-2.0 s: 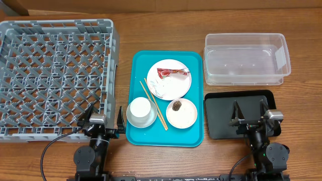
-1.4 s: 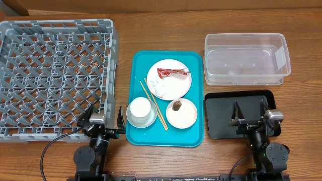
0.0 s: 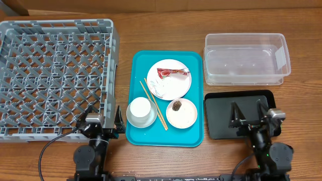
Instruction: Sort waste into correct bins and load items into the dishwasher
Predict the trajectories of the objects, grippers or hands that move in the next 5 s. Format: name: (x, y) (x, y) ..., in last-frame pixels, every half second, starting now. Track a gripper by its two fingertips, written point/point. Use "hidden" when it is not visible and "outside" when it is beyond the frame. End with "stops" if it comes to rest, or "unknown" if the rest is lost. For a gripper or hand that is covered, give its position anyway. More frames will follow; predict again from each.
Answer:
red foil wrapper: (172, 73) (172, 73) (172, 73) (172, 73) (172, 73) (170, 72) (180, 41) (232, 63) stops
robot's left gripper: (93, 107)/(119, 108) (87, 112)/(115, 111) (88, 114)/(116, 111) stops
robot's right gripper: (232, 103)/(257, 101) (229, 87)/(255, 85) (217, 77)/(240, 73) (178, 85)/(193, 67) (172, 87)/(181, 74) (179, 79)/(181, 76) (193, 56)/(193, 56) (220, 50)/(237, 51) (165, 77)/(179, 71) (159, 93)/(162, 92) (202, 54)/(202, 54)

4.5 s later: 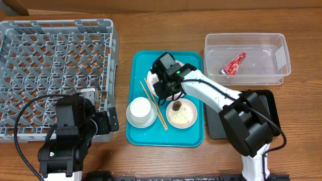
pink bowl: (182, 114) (182, 114) (182, 114) (182, 114) (182, 114) (182, 114) (185, 112) (208, 100) (219, 106) (227, 101) (245, 98)
white rice: (181, 116) (181, 116) (181, 116) (181, 116) (181, 116) (181, 116) (185, 114) (211, 104) (224, 113) (229, 120) (230, 115)
brown food scrap: (177, 106) (177, 106) (177, 106) (177, 106) hidden hidden hidden hidden (226, 106) (237, 109) hidden
robot's right gripper: (159, 93)/(162, 92) (202, 54)/(202, 54) (226, 56)/(236, 59) (212, 75)/(225, 75) (172, 113)/(183, 107) (167, 121)/(172, 118) (172, 119)/(172, 119) (197, 91)/(197, 91) (215, 97)/(215, 97) (232, 92)/(232, 92) (251, 89)/(251, 89)

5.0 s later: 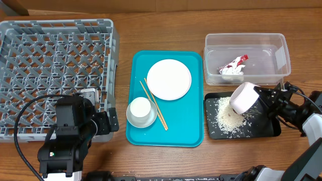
pink bowl: (245, 98) (240, 99) (219, 100) (194, 82) (171, 76) (170, 78) stops
white cup: (140, 108) (140, 108) (140, 108) (140, 108) (140, 108) (141, 109) (141, 111) (155, 94) (168, 70) (162, 74) (162, 74)
robot's left gripper: (88, 115)/(116, 112) (88, 115)/(116, 112) (88, 115)/(116, 112) (88, 115)/(116, 112) (88, 115)/(116, 112) (88, 115)/(116, 112) (88, 115)/(116, 112) (89, 115)/(116, 112) (119, 88)/(140, 93) (156, 72)/(162, 94) (163, 74)/(166, 89)
robot's right gripper: (251, 89)/(251, 89) (249, 90)/(249, 90) (218, 91)/(218, 91) (183, 88)/(183, 88) (166, 89)/(166, 89) (159, 93)/(165, 89) (145, 108)/(152, 104) (161, 99)/(161, 99) (183, 69)/(184, 69) (172, 76)/(172, 76) (172, 77)/(172, 77)

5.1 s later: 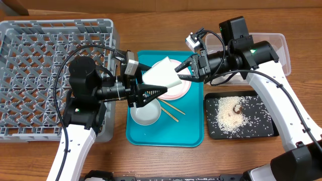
white cup: (162, 74) (134, 78) (69, 92) hidden (67, 108) stops
grey bowl: (145, 111) (145, 111) (145, 111) (145, 111) (145, 111) (146, 111) (146, 113) (120, 86) (81, 64) (70, 66) (75, 61)
robot's left gripper: (163, 74)/(166, 88) (138, 74)/(147, 80) (57, 111)/(72, 102) (56, 115)/(74, 104) (82, 85)/(108, 79) (149, 104)/(171, 112) (161, 120)/(161, 120) (137, 82)/(137, 82) (87, 66)/(87, 66) (67, 74)/(70, 73) (61, 75)/(64, 71)
robot's right gripper: (172, 77)/(172, 77) (207, 79)/(212, 81) (249, 81)/(256, 84) (250, 84)/(257, 86) (247, 85)/(260, 89) (247, 87)/(260, 91) stops

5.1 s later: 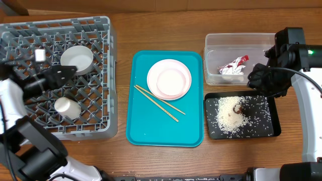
grey bowl: (77, 60) (79, 61) (79, 61) (79, 61) (79, 60) (74, 63) (65, 78) (61, 84) stops
robot's left gripper: (73, 70)/(77, 67) (95, 65)/(108, 65) (83, 63)/(97, 64) (91, 66)/(91, 66) (91, 59)/(91, 59) (73, 63)/(73, 63) (45, 90)/(44, 82) (66, 75)/(73, 67) (108, 93)/(130, 91) (109, 108)/(117, 107) (109, 114)/(110, 114)

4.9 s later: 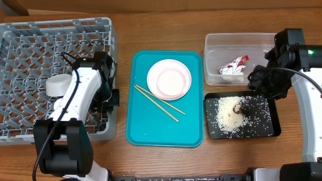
pink bowl: (170, 79) (170, 79) (170, 79) (170, 79) (170, 79) (170, 79) (169, 80) (144, 69) (96, 52) (90, 64) (83, 76)
robot's left gripper: (109, 113)/(110, 113) (104, 122)/(112, 121) (101, 127)/(110, 126) (97, 127)/(110, 126) (121, 67)/(146, 73) (175, 82)/(190, 92) (175, 90)/(175, 90) (153, 61)/(153, 61) (100, 51)/(100, 51) (81, 59)/(81, 59) (61, 69)/(66, 60)
robot's right gripper: (247, 90)/(260, 94) (247, 91)/(260, 95) (247, 91)/(260, 95) (246, 91)/(261, 95) (250, 90)/(274, 98) (252, 89)/(280, 100) stops

